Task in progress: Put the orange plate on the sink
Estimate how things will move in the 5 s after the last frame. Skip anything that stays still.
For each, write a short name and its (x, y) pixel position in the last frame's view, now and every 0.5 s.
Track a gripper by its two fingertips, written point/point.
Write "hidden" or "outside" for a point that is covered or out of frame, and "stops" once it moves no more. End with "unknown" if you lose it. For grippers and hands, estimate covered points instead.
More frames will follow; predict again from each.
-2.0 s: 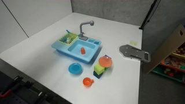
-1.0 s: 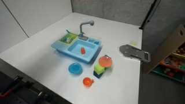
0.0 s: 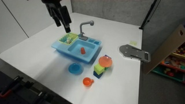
gripper: (68, 32)/(59, 26) (87, 42)/(78, 36) (100, 45)/(91, 41) (105, 49)/(96, 45) (104, 49)/(95, 46) (99, 53)/(91, 49) (100, 57)/(93, 53) (102, 59)/(95, 55) (104, 58)/(97, 55) (106, 60)/(99, 57) (107, 60)/(102, 58)

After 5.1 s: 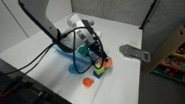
orange plate: (105, 62) (107, 61) (106, 59) (102, 54) (96, 49) (90, 47) (84, 44) (78, 40) (76, 38) (76, 38) (70, 38)
gripper: (107, 60)/(103, 58) (107, 59)/(106, 58) (106, 55)/(106, 55) (103, 50)/(102, 50) (96, 45)/(96, 45) (90, 43)/(90, 43) (85, 41)/(85, 41) (79, 37)/(79, 37) (77, 35)/(77, 35) (77, 36)/(77, 35) (71, 34)/(70, 34)

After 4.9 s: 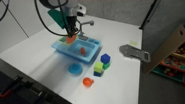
orange plate: (71, 38) (65, 36) (61, 36) (59, 37) (59, 40) (61, 42) (62, 43) (62, 43) (61, 42) (59, 48) (56, 63)
gripper: (72, 35)/(72, 34) (65, 32)/(65, 32) (61, 32)/(61, 31) (60, 34)/(59, 33) (60, 37)/(59, 36) (62, 39)/(62, 39) (64, 41)/(64, 40) (64, 40)/(64, 39) (63, 39)/(63, 39) (63, 41)/(62, 41) (66, 44)/(62, 37)

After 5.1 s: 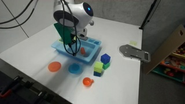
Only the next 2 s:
gripper: (67, 44)/(63, 36) (71, 44)/(65, 35) (75, 42)/(68, 34) (79, 37)/(70, 30) (82, 28)/(70, 23)

